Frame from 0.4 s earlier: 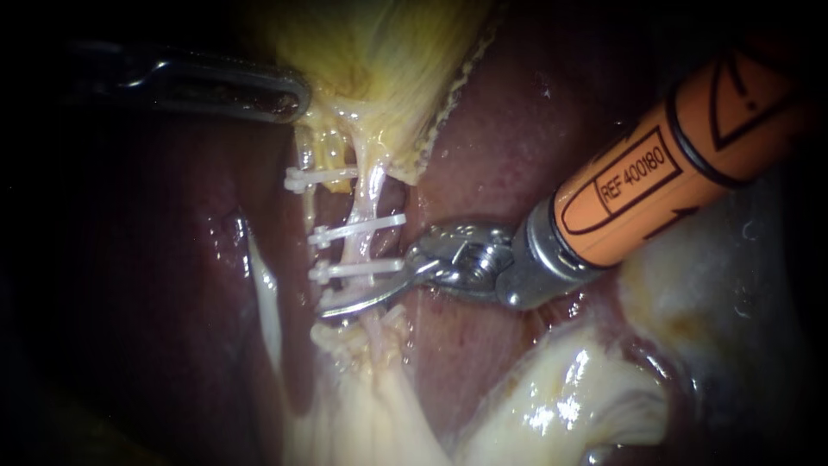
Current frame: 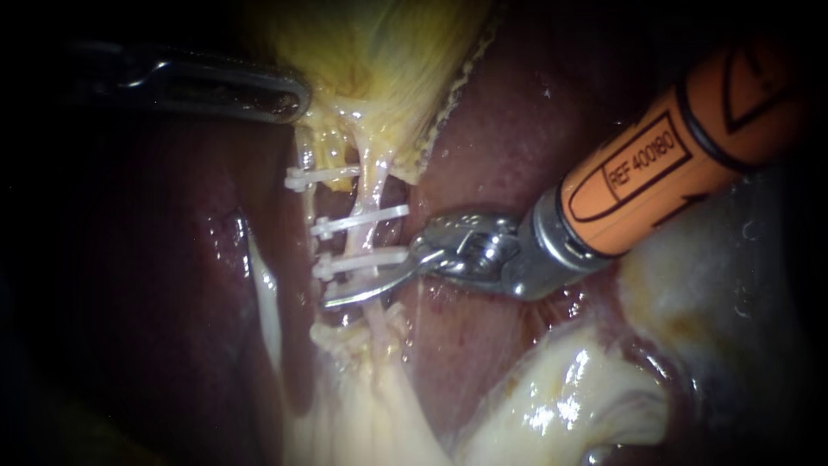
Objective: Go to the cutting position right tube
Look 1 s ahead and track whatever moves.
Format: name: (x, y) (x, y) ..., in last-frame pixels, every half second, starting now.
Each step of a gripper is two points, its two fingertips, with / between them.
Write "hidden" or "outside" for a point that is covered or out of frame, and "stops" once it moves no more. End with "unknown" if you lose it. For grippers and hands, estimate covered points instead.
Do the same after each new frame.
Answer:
pale pink tube with three white clips: (365, 247) (395, 247) (382, 252)
right gripper: (325, 304)/(336, 265) (357, 256)/(365, 217) (342, 268)/(352, 227)

